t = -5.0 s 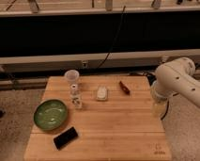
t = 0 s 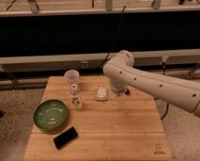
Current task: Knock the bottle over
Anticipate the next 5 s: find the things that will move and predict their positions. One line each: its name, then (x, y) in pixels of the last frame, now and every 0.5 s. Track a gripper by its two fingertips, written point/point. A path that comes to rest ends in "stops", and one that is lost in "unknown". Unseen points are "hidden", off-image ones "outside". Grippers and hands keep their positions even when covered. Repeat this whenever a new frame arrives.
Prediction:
robot's right gripper: (121, 107)/(112, 88) (116, 106)/(107, 88) (112, 106)/(102, 88) (107, 105)/(97, 88) (99, 101)/(93, 92) (92, 95)/(91, 94) (88, 94)/(88, 93) (86, 92)/(86, 91) (84, 90)/(83, 89) (82, 88)/(81, 87) (83, 88)/(79, 84)

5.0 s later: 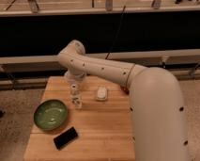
robot's right gripper: (83, 88)/(79, 84) (85, 89)/(76, 81) (87, 89)/(74, 78) (87, 88)/(74, 77) (87, 88)/(72, 76) (86, 87)/(71, 75) (86, 86)/(71, 75) (85, 85)/(70, 74) (84, 83)/(72, 75) (84, 83)/(72, 74) (86, 83)/(70, 72)

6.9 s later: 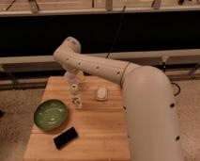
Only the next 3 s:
small white labeled bottle: (76, 97) (76, 97) (76, 98) (76, 99) (78, 104) (81, 110) (82, 113)
robot's right gripper: (82, 81)/(66, 70) (79, 81)/(68, 73) (77, 82)/(75, 80) (76, 87)/(75, 86) (75, 92)/(74, 91) (75, 96)/(73, 95) (78, 96)/(73, 92)

